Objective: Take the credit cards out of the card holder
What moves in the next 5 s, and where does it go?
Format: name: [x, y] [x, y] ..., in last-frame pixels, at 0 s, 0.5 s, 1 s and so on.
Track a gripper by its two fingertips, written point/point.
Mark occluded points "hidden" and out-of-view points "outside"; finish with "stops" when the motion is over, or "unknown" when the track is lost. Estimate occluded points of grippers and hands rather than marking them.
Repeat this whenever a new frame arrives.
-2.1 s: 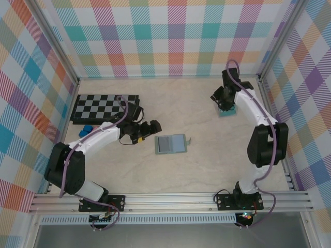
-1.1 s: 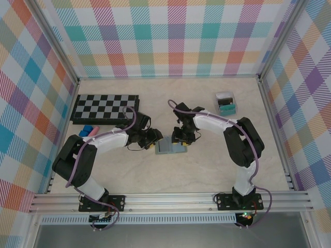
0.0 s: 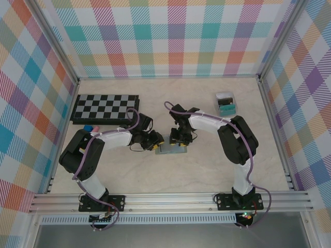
black credit card: [165, 144] [164, 144] [164, 144] [165, 144] [167, 143] [169, 143] [172, 143] [175, 143] [175, 143] [174, 143] [169, 143]
robot's left gripper: [156, 141]/[159, 138] [153, 139]/[158, 136] [154, 142]/[159, 139] [157, 142]/[161, 140] [162, 139]/[166, 136] [163, 137]/[165, 136] [169, 139]/[174, 135] [165, 138]/[171, 134] [161, 139]/[166, 137] [161, 139]/[165, 137] [148, 134]/[152, 132]
robot's right gripper: [174, 144]/[180, 144] [174, 144]/[181, 144] [174, 144]/[180, 144] [174, 144]/[180, 145] [173, 144]/[179, 145] [175, 142]/[181, 144] [184, 135]/[191, 137] [183, 134]/[189, 137] [179, 138]/[184, 140] [177, 140]/[183, 142] [168, 137]/[173, 140]

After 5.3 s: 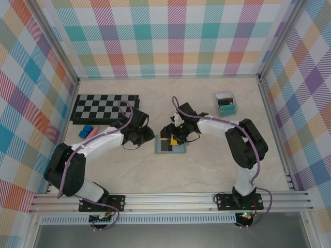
black credit card: [166, 144] [166, 144] [166, 144] [166, 144] [165, 143] [167, 139] [169, 135] [171, 130] [172, 126] [173, 122] hidden
robot's left gripper: [143, 134]/[147, 131] [153, 136]/[155, 135] [156, 139]/[157, 139] [156, 140]/[156, 140] [156, 140]/[156, 140] [154, 140]/[155, 140] [156, 135]/[163, 129] [164, 127]/[168, 122] [167, 120]/[167, 120] [165, 120]/[167, 117] [146, 130]/[157, 119]
robot's right gripper: [162, 138]/[169, 141] [168, 138]/[174, 140] [171, 140]/[174, 141] [170, 142]/[173, 142] [169, 141]/[171, 142] [177, 139]/[177, 139] [178, 135]/[178, 135] [176, 127]/[176, 127] [175, 125]/[177, 127] [174, 126]/[174, 126] [197, 108]/[197, 108]

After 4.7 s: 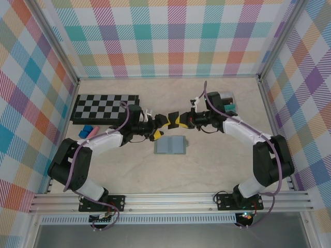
black credit card: [173, 120] hidden hidden hidden hidden hidden hidden hidden [225, 101] hidden hidden
robot's left gripper: [160, 127]/[166, 118] [139, 130]/[153, 121] [137, 129]/[153, 122] [138, 129]/[153, 121] [139, 130]/[153, 122] stops
robot's right gripper: [177, 122]/[177, 122] [213, 106]/[213, 106] [222, 98]/[222, 98] [227, 101]/[227, 101] [226, 100]/[226, 100] [224, 98]/[224, 98] [225, 99]/[225, 99] [225, 99]/[225, 100] [227, 100]/[227, 100] [225, 100]/[226, 102] [222, 94]/[224, 98]

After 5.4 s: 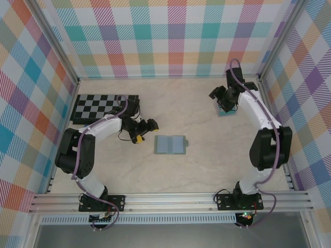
green card holder: [170, 145] [170, 145] [169, 145] [167, 144] [164, 144] [162, 144] [159, 143] [159, 143] [161, 143] stops
robot's left gripper: [140, 136]/[153, 128] [149, 137]/[159, 132] [151, 137]/[158, 133] [154, 139]/[158, 137] [154, 140]/[157, 138] [154, 140]/[157, 138] [152, 141]/[157, 138] [142, 140]/[149, 136] [143, 142]/[149, 138] [145, 143]/[150, 140] [148, 143]/[153, 140]
robot's right gripper: [213, 98]/[222, 106] [180, 137]/[188, 139] [179, 145]/[187, 146] [179, 145]/[184, 145] [176, 145]/[179, 145] [172, 145]/[174, 146] [170, 144]/[170, 144] [172, 143]/[172, 143] [170, 143]/[173, 143] [167, 146]/[170, 146] [169, 146]/[170, 146]

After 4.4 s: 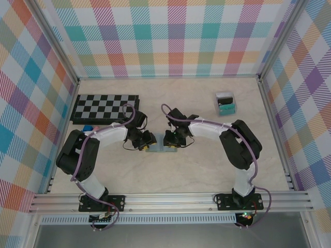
robot's left gripper: [144, 142]/[150, 139] [147, 143]/[152, 140] [154, 140]/[159, 137] [162, 136]/[168, 131] [142, 133]/[151, 125] [139, 139]/[150, 130] [145, 140]/[152, 135] [144, 141]/[152, 136] stops
robot's right gripper: [166, 145]/[170, 145] [168, 146]/[170, 146] [168, 145]/[170, 146] [176, 138]/[178, 138] [167, 138]/[168, 138] [168, 142]/[169, 142] stops

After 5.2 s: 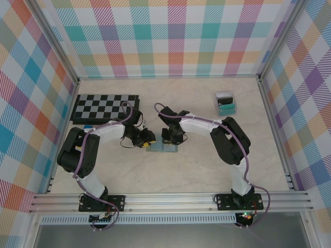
robot's left gripper: [147, 141]/[151, 138] [152, 135]/[153, 135] [154, 135]/[154, 135] [158, 137]/[160, 136] [161, 136]/[164, 134] [163, 136]/[168, 133] [158, 136]/[162, 133] [159, 138]/[163, 135] [160, 139]/[163, 137] stops
robot's right gripper: [168, 143]/[170, 143] [168, 143]/[169, 143] [168, 143]/[169, 143] [169, 145]/[170, 145] [176, 141]/[177, 141] [178, 138]/[181, 139] [176, 136]/[177, 137] [176, 140]/[177, 141] stops

